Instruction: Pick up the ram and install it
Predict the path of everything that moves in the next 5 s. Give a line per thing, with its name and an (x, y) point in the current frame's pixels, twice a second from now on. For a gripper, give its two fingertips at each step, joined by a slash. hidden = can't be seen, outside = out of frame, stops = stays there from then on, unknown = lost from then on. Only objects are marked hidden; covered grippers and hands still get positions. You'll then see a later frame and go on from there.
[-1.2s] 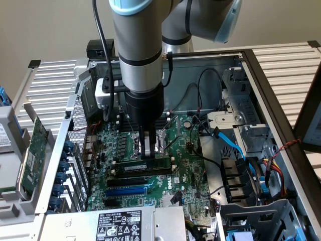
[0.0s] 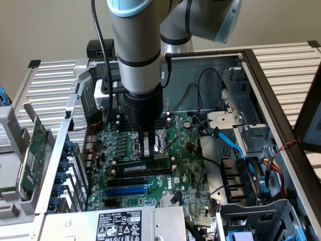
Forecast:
black robot gripper: (150, 168)/(149, 165) (150, 168)/(149, 165) (150, 168)/(149, 165) (150, 168)/(149, 166) (150, 169)/(149, 166) (150, 169)/(149, 162) (150, 166)/(149, 158) stops

